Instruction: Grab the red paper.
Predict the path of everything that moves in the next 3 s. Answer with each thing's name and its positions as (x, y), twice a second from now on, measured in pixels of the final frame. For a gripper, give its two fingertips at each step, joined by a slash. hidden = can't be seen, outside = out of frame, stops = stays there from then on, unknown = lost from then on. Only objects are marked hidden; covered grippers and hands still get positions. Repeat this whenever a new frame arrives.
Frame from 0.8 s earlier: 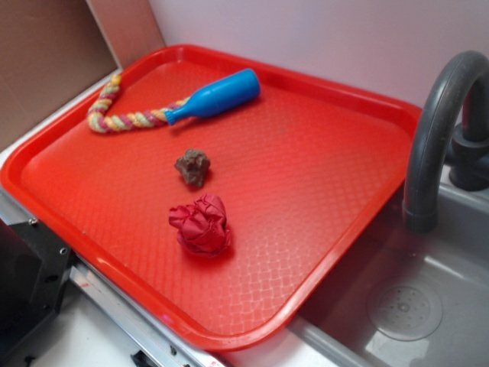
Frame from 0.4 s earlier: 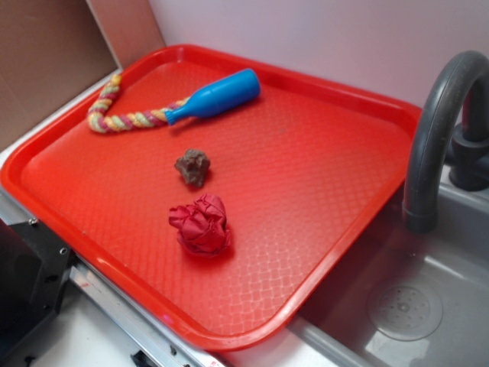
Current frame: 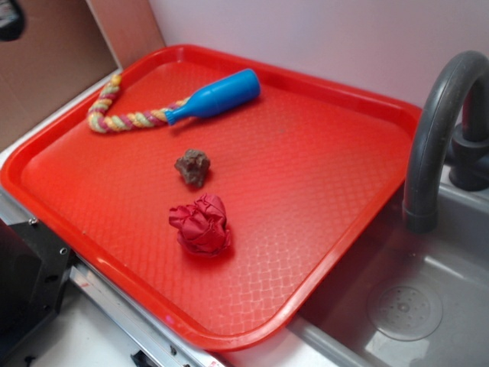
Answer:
crumpled red paper: (201, 225) (201, 225) (201, 225) (203, 226) (212, 230) (215, 231) (193, 201)
robot's right gripper: outside/(27, 52) (98, 125)/(174, 111) (145, 182)/(217, 168) (174, 226)/(242, 216) (186, 256)/(253, 250) (196, 257)/(254, 252) (174, 222)/(226, 219)

